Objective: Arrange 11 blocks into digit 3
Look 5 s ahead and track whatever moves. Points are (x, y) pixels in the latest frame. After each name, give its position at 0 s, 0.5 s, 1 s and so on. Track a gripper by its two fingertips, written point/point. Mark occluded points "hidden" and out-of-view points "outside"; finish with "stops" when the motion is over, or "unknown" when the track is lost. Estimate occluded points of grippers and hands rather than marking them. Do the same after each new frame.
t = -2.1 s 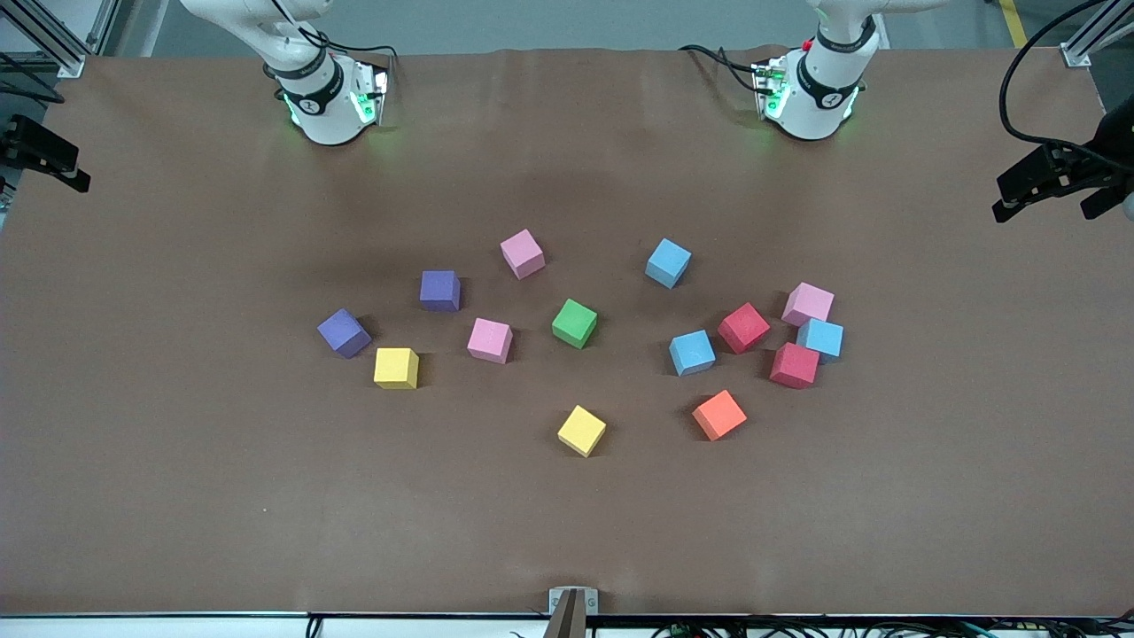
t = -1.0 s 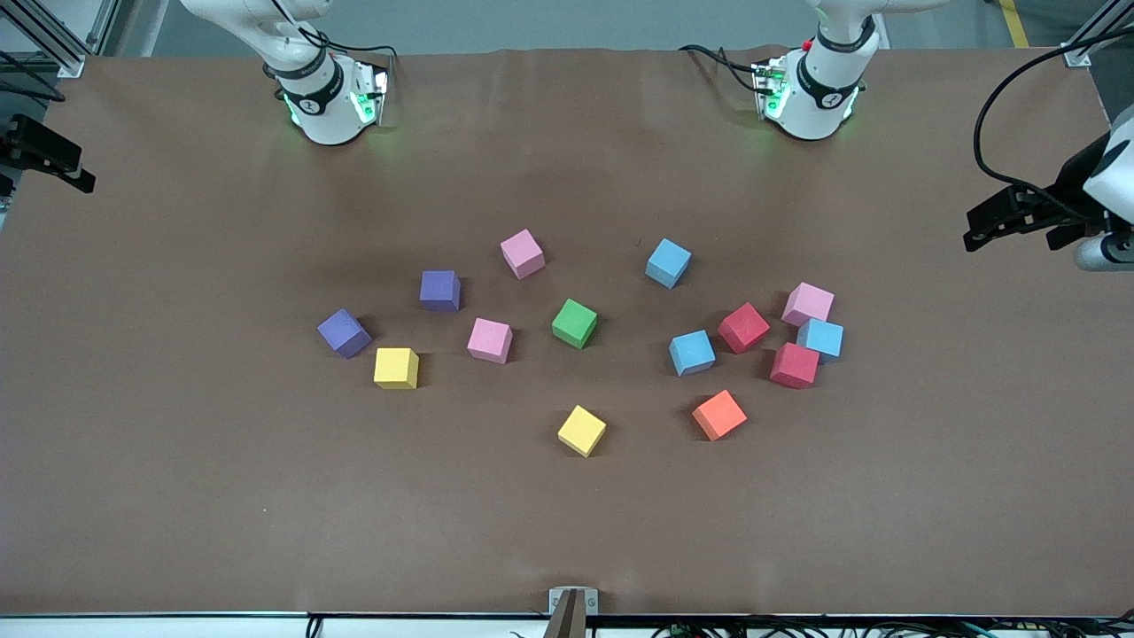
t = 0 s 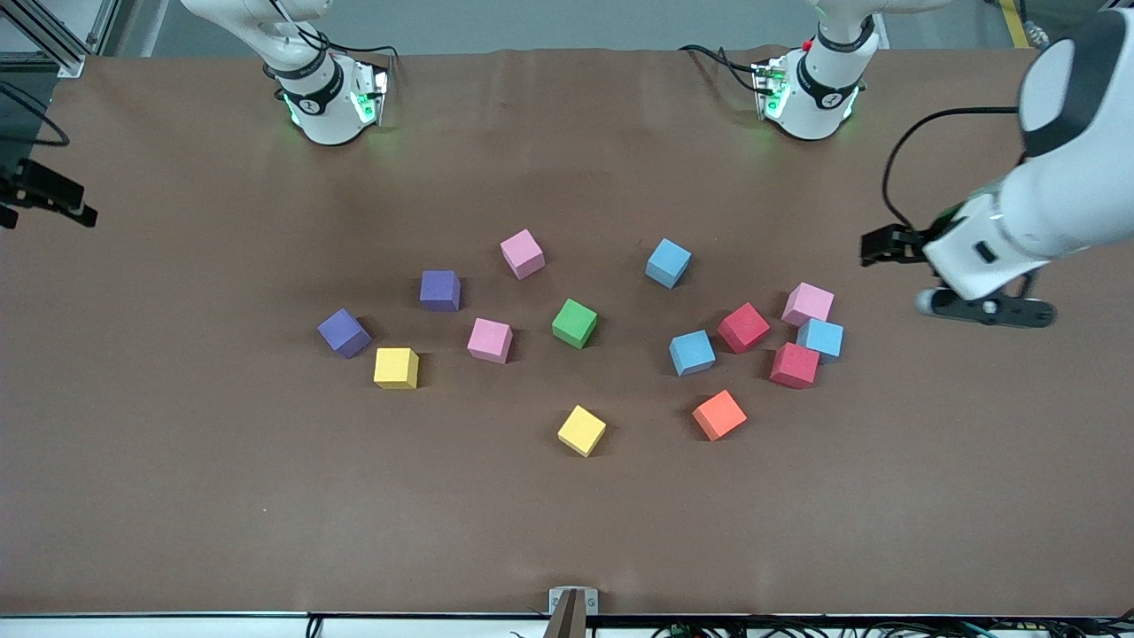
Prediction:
light blue block: (668, 262) (668, 262) (668, 262) (668, 262) (668, 262) (668, 262) (668, 262) (662, 259) (630, 240) (587, 218) (568, 216)
robot's left gripper: (861, 260)/(927, 268) (722, 217)/(778, 234) (658, 203)/(709, 220) (649, 209)/(694, 226) (643, 225)/(684, 244) (652, 241)/(691, 262) (653, 255)/(690, 274) (651, 268)/(678, 279) (612, 241)/(640, 244) (572, 221)/(600, 221) (554, 220)/(581, 219)
robot's right gripper: (19, 223)/(93, 222) (36, 290)/(104, 292) (74, 301)/(136, 307) (156, 284)/(208, 312) (303, 283)/(334, 328) (359, 281)/(376, 328) (392, 271)/(405, 316) (467, 245)/(490, 282) (493, 245)/(518, 278) (502, 237)/(529, 268) (503, 240)/(529, 270)

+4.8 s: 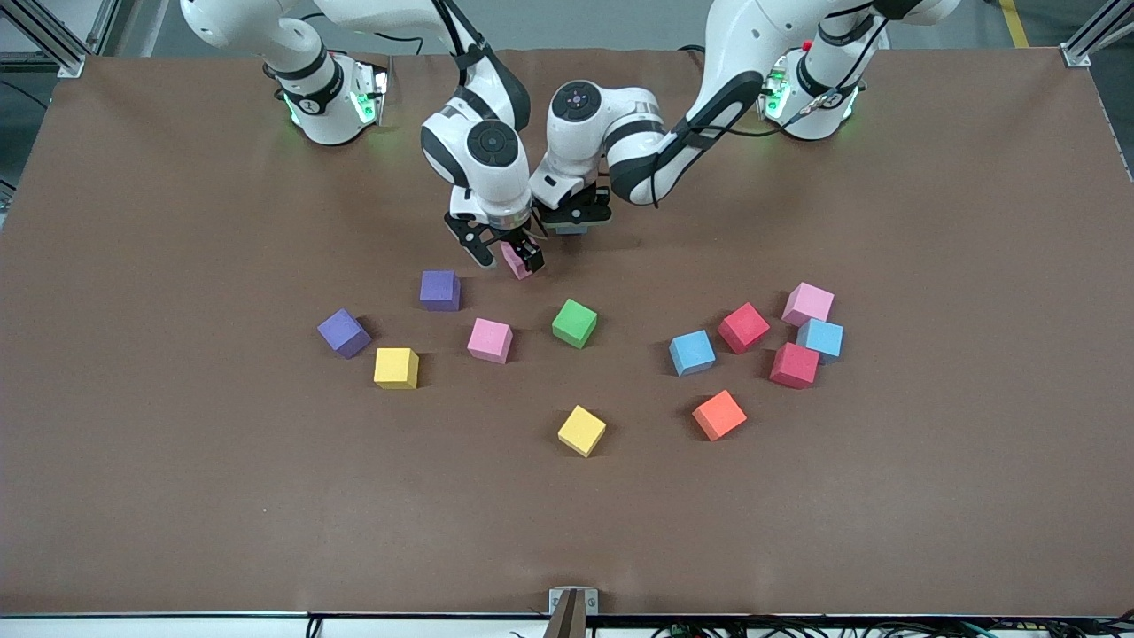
pink block: (523, 253) (523, 253) (515, 257) (491, 258) (484, 241) (502, 230) (508, 225) (516, 224) (522, 223) stops
robot's left gripper: (556, 221)/(583, 219) (555, 220)/(582, 219) (553, 223)/(581, 221) (543, 224)/(586, 221) (551, 212)/(596, 207) (606, 256)/(656, 248) (693, 332)/(740, 311) (706, 360)/(751, 339) (683, 359)/(728, 342) (675, 364)/(719, 348) (677, 365)/(713, 352)
robot's right gripper: (502, 236)/(529, 267) (508, 249)/(526, 269) (508, 251)/(522, 270) (473, 250)/(482, 273) (470, 230)/(476, 254) (493, 216)/(498, 239) (496, 214)/(502, 237) (504, 213)/(510, 235) (510, 214)/(516, 237) (517, 217)/(523, 239) (520, 216)/(525, 238)

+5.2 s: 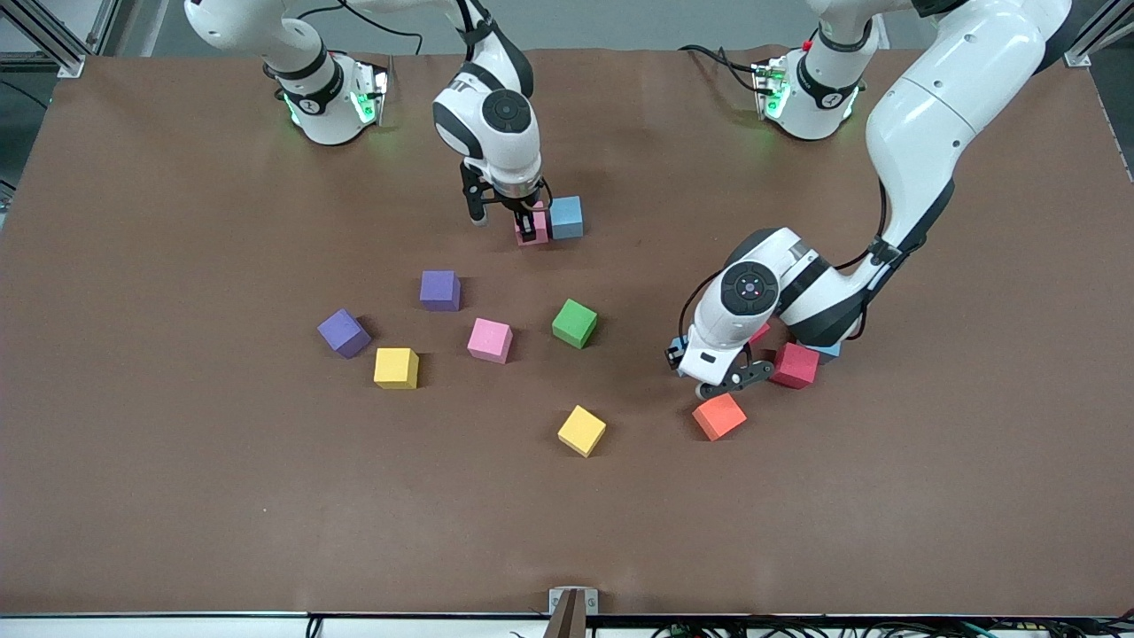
light blue block: (691, 353) (688, 351) (653, 313) (635, 278) (622, 253) (615, 241) (612, 228) (604, 219) stops
robot's left gripper: (681, 364)/(709, 354) (681, 363)/(705, 351) (648, 323)/(669, 306) (637, 290)/(648, 267) (626, 265)/(632, 240) (621, 253)/(625, 227) (618, 241)/(620, 216) (609, 230)/(612, 205) stops
robot's right gripper: (521, 214)/(527, 236) (522, 213)/(528, 235) (524, 212)/(530, 234) (526, 211)/(532, 233) (526, 211)/(532, 233) (526, 211)/(532, 233) (526, 210)/(533, 235) (524, 204)/(534, 241) (520, 202)/(530, 240) (512, 203)/(523, 242) (478, 252)/(492, 294)

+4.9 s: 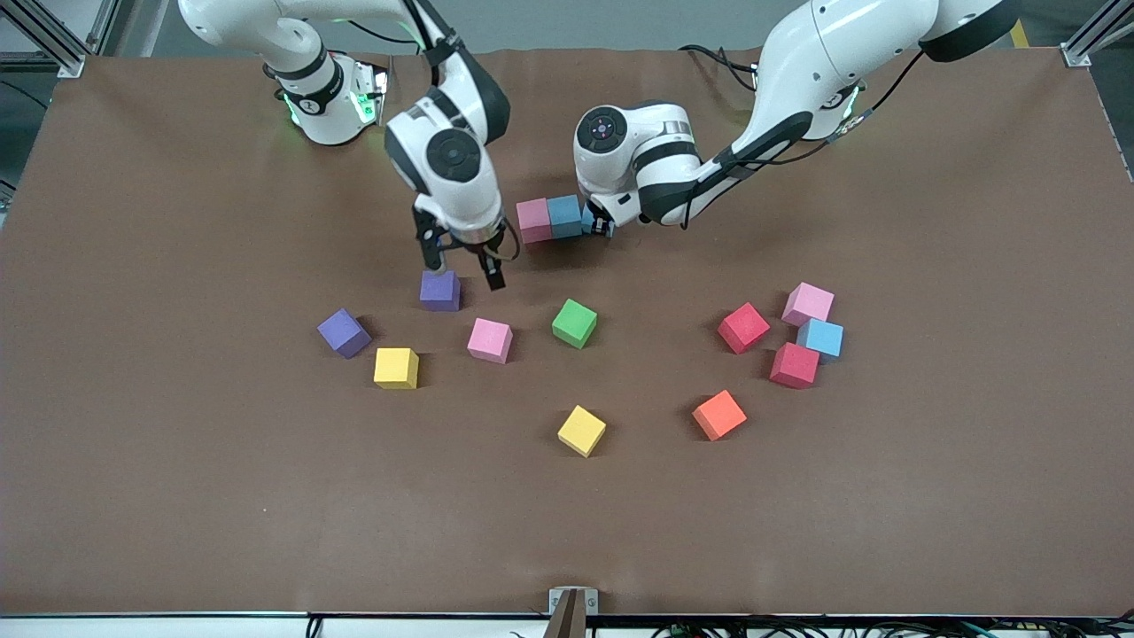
pink block: (489, 340) (489, 340) (489, 340) (489, 340) (489, 340) (486, 342) (487, 337) (506, 313) (521, 293) (523, 280) (526, 273)
robot's left gripper: (603, 229)/(607, 205) (600, 233)/(607, 201) (598, 232)/(608, 192) (601, 214)/(613, 173) (615, 225)/(634, 184) (630, 283)/(660, 245) (694, 371)/(737, 337) (804, 391)/(860, 372) (926, 361)/(991, 349) (953, 316)/(1021, 303) (935, 312)/(1002, 302)
robot's right gripper: (485, 239)/(497, 280) (468, 290)/(499, 324) (454, 317)/(496, 337) (463, 324)/(504, 343) (466, 327)/(508, 343) (470, 333)/(506, 346) (474, 336)/(501, 345) (497, 310)/(525, 316) (506, 291)/(535, 292) (507, 280)/(536, 279) (512, 273)/(540, 271)

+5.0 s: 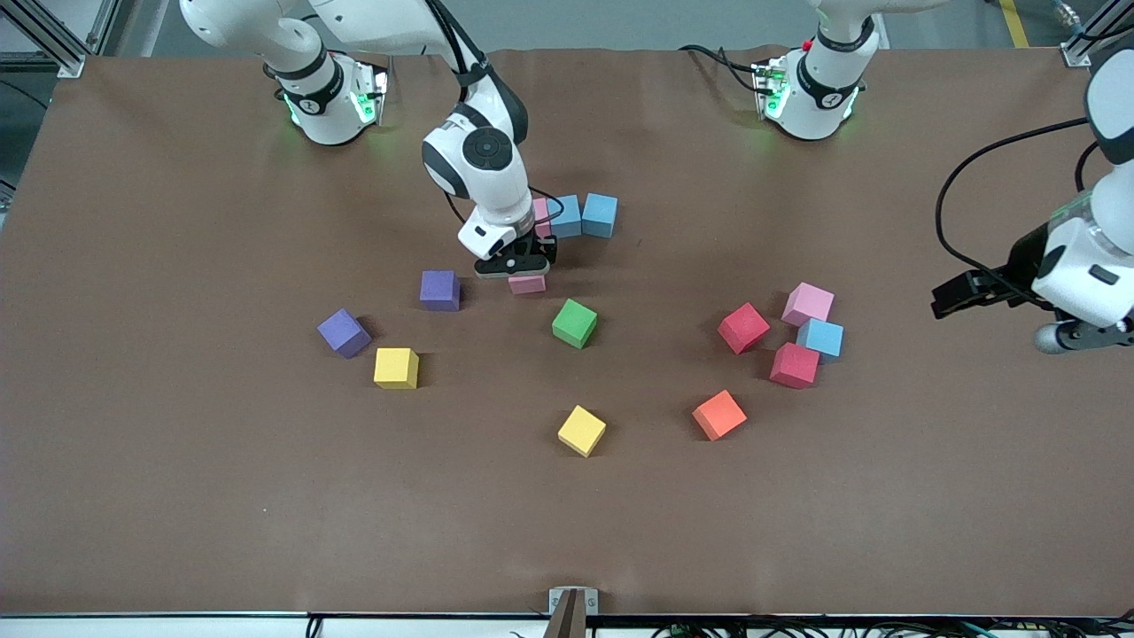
pink block: (526, 273) (530, 268) (530, 264) (529, 259) (530, 254) stops
robot's left gripper: (938, 313)/(1005, 302) (920, 311)/(987, 302) (906, 316)/(970, 306) (884, 338)/(943, 327) (854, 371)/(909, 357) (787, 411)/(831, 382) (754, 425)/(793, 395) (731, 424)/(769, 393) (719, 429)/(754, 398) (705, 425)/(740, 395) (705, 420)/(732, 398)
robot's right gripper: (512, 273)/(540, 271) (517, 265)/(544, 263) (518, 265)/(543, 263) (513, 255)/(539, 254) (517, 255)/(543, 254) stops

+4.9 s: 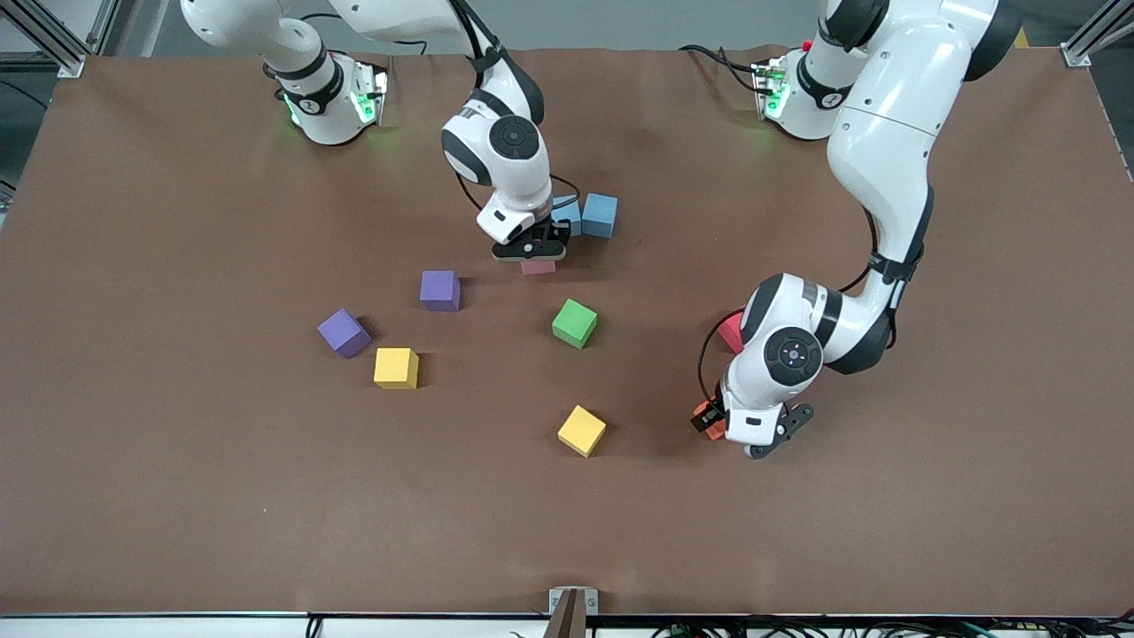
orange block: (719, 415) (737, 412) (763, 407) (782, 398) (789, 389) stops
robot's left gripper: (703, 421)/(734, 396) (718, 418)/(742, 400) (750, 410)/(775, 390) (769, 400)/(797, 383) (779, 388)/(808, 373) (777, 387)/(806, 372) stops
robot's right gripper: (524, 253)/(550, 252) (524, 252)/(550, 252) (524, 252)/(550, 251) (524, 251)/(549, 250) (524, 250)/(549, 249) (524, 250)/(549, 249) (514, 251)/(558, 250) (508, 251)/(553, 252) (463, 289)/(510, 298) (416, 315)/(462, 332) (506, 312)/(550, 333)

